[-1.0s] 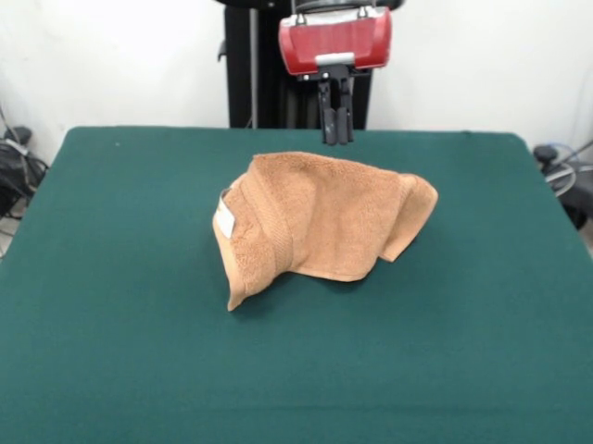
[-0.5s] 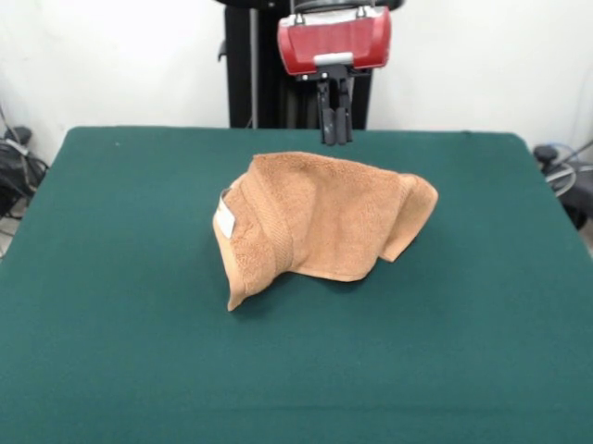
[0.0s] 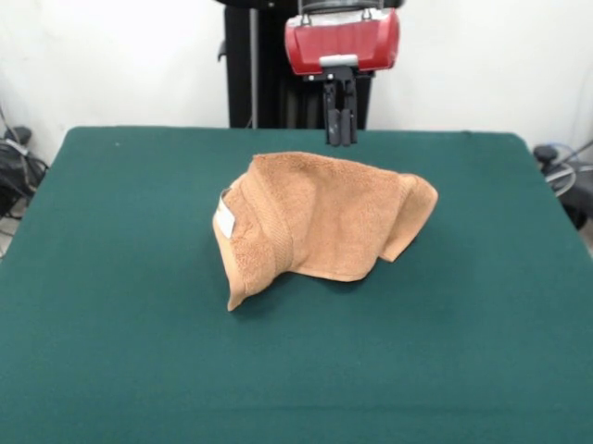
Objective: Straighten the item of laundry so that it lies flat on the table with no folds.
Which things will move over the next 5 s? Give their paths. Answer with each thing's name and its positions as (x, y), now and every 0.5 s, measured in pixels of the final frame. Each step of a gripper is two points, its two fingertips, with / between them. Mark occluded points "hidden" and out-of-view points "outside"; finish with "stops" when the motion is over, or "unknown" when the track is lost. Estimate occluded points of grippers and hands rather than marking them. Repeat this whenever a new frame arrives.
orange towel: (317, 219) (317, 219) (317, 219) (317, 219) (317, 219) (317, 220) (319, 224) (328, 231) stops
gripper: (352, 140)/(352, 140) (367, 133)/(367, 133) (363, 131)/(363, 131) (364, 133)/(336, 126) (359, 134)/(331, 126) (346, 160)/(321, 151) (343, 203)/(319, 192) (365, 217)/(340, 206) (383, 212)/(356, 201) (383, 200)/(354, 189) (376, 190)/(347, 179)

